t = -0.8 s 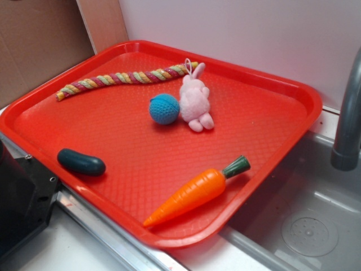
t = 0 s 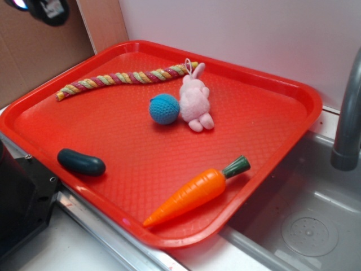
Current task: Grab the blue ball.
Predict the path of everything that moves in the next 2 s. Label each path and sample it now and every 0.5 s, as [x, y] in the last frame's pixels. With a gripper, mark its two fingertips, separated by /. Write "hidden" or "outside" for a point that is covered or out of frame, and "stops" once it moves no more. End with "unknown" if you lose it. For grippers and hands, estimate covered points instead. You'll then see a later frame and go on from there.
robot's right gripper: [32, 8]/[58, 18] [112, 42]/[133, 57] [146, 84]/[162, 106] [152, 106]/[169, 130] [155, 110]/[166, 124]

